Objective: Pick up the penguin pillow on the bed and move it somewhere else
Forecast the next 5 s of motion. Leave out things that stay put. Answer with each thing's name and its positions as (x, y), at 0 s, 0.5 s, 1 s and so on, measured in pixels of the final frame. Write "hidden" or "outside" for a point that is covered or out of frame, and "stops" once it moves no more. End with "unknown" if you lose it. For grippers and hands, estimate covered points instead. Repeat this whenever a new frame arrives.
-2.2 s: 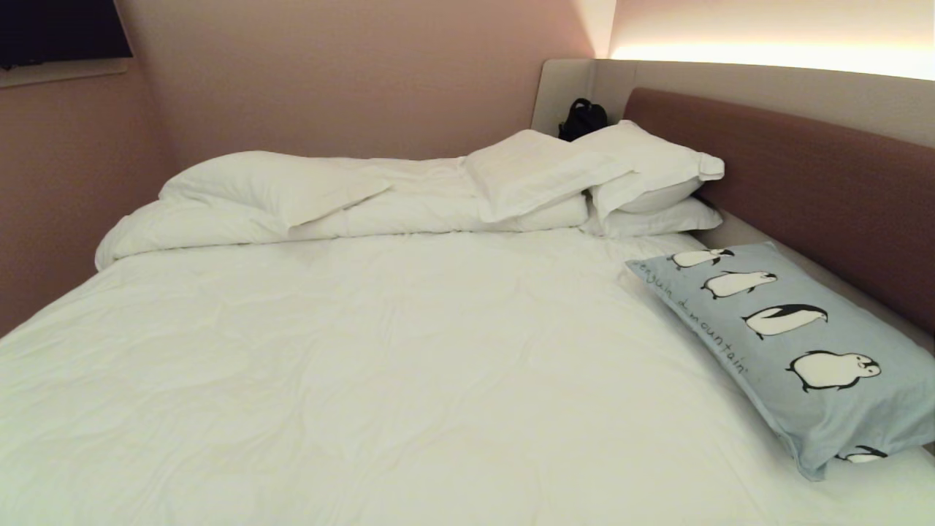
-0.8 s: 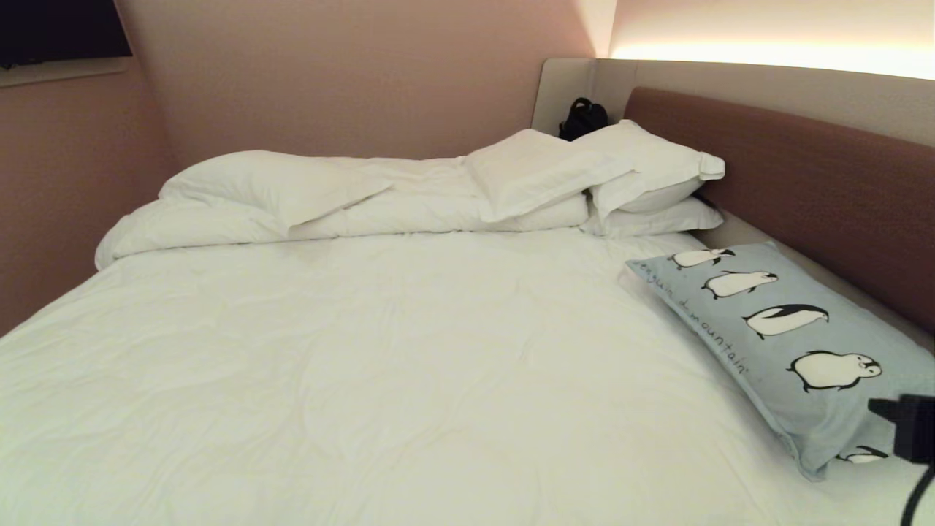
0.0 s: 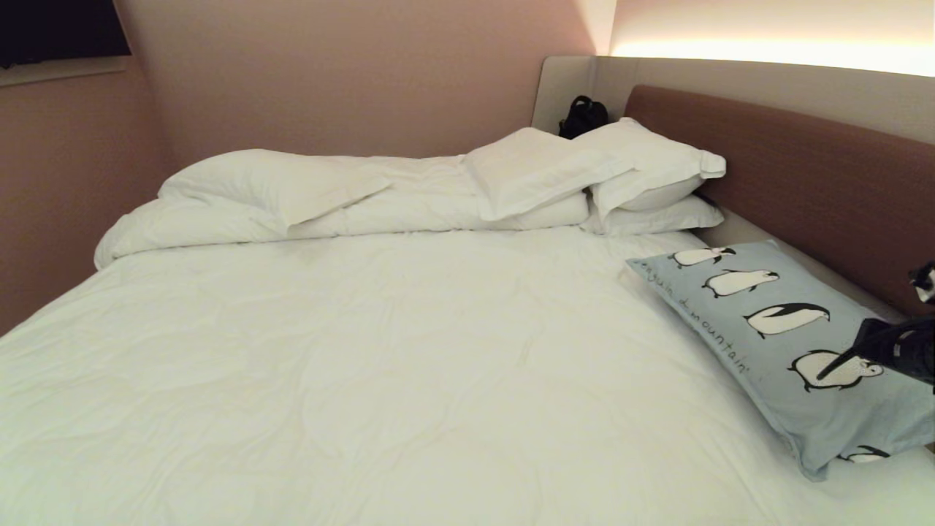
robot's right gripper: (857, 342) (847, 322) (859, 305) (855, 312) (837, 324) (816, 354) (803, 380) (802, 381) (810, 355) (817, 340) (819, 319)

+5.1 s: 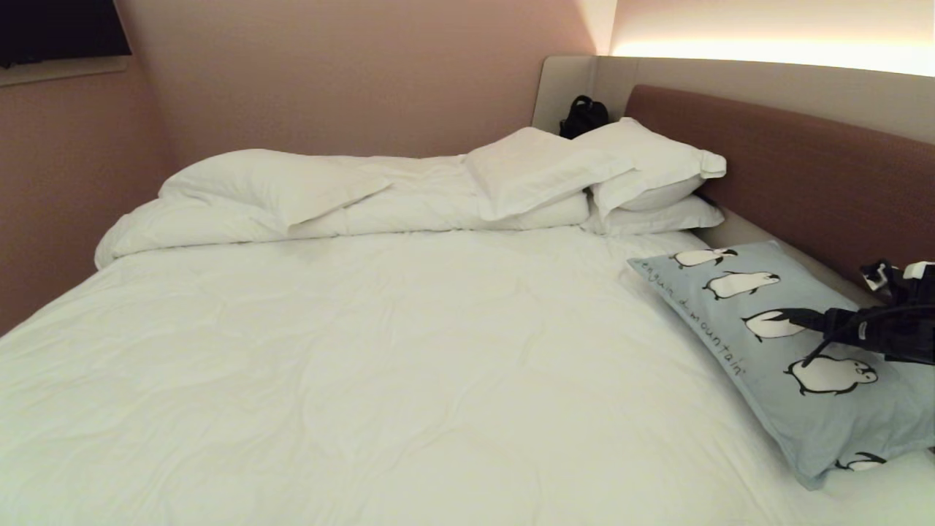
blue penguin pillow: (801, 351) (802, 351) (804, 351) (806, 351) (805, 344) (805, 329) (805, 297) (806, 261) (813, 231) (838, 221) (857, 233)
robot's right gripper: (818, 319) (808, 343) (804, 357) (806, 354) (816, 332) (815, 298) (818, 247) (811, 200) (840, 166) (889, 144) (921, 157)

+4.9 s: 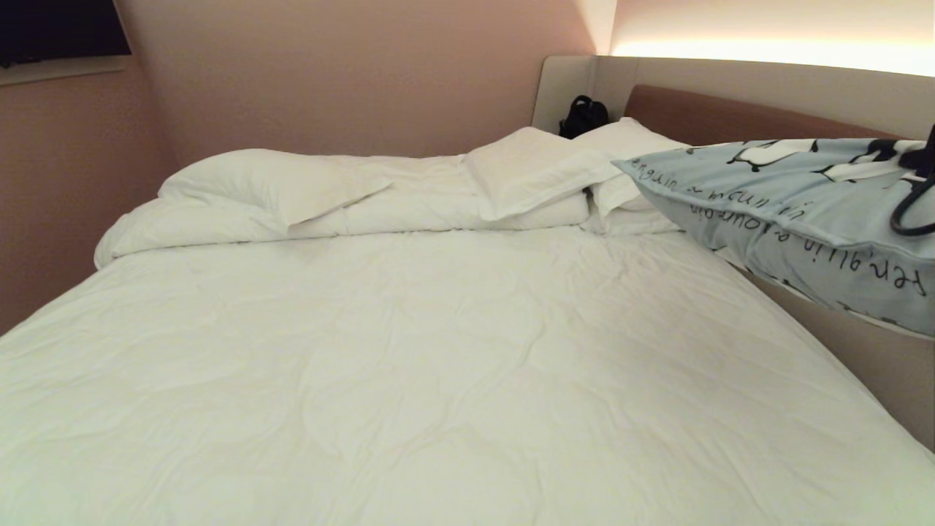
blue penguin pillow: (856, 231) (861, 238) (867, 244) (870, 249) (864, 248) (853, 256) (835, 267) (829, 275) (822, 283) (811, 287) (793, 286)
robot's right gripper: (914, 153) outside outside outside outside outside (898, 185) (872, 197) (863, 210) (858, 213) (825, 204)

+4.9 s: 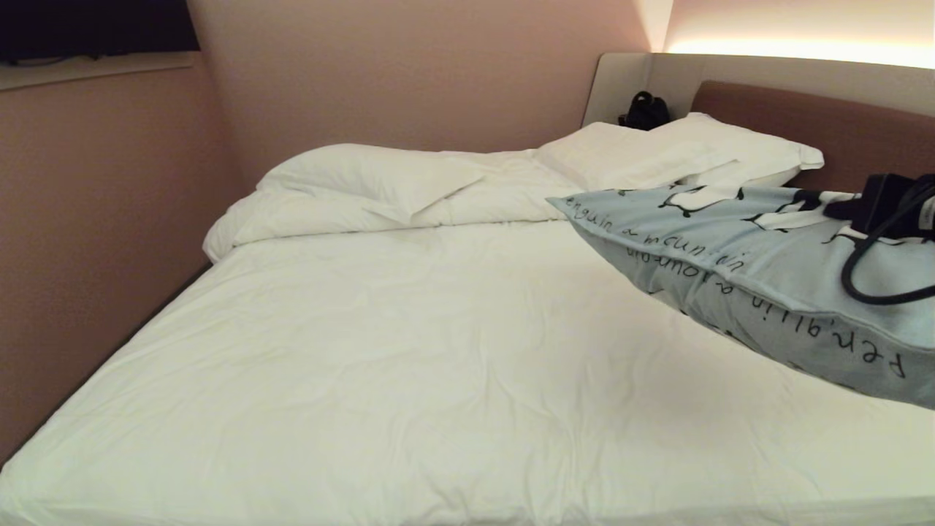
blue penguin pillow: (798, 285) (764, 293) (718, 299) (696, 297) (691, 299) (678, 298) (657, 295) (642, 294) (627, 294) (618, 301) (610, 305)
robot's right gripper: (832, 205) (776, 207) (691, 219) (666, 222) (664, 226) (662, 227) (643, 229) (629, 238) (623, 240) (612, 244) (603, 249)

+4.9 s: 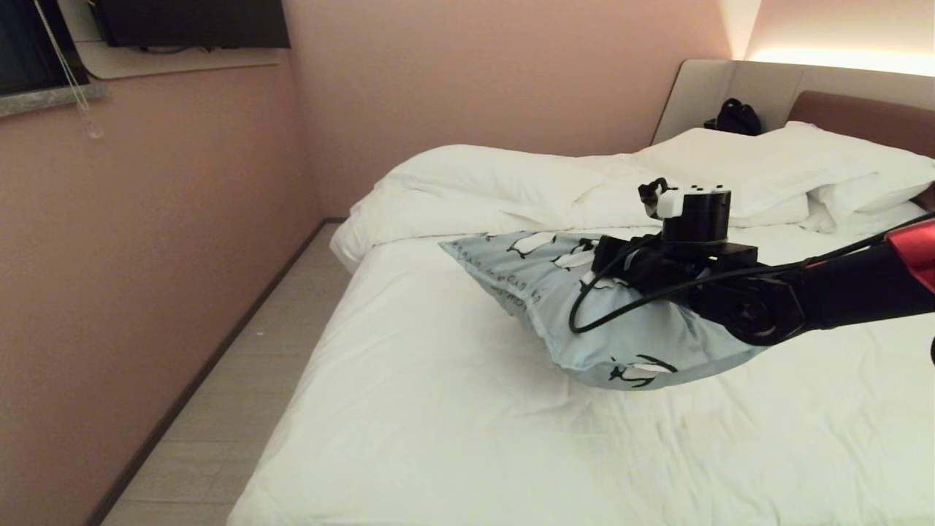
blue penguin pillow: (609, 305) (618, 306) (615, 314) (602, 339) (589, 364) (577, 387) stops
robot's right gripper: (603, 249) (598, 252) (590, 260) (578, 278) (600, 234) (679, 162) (745, 111) (847, 101) outside outside outside

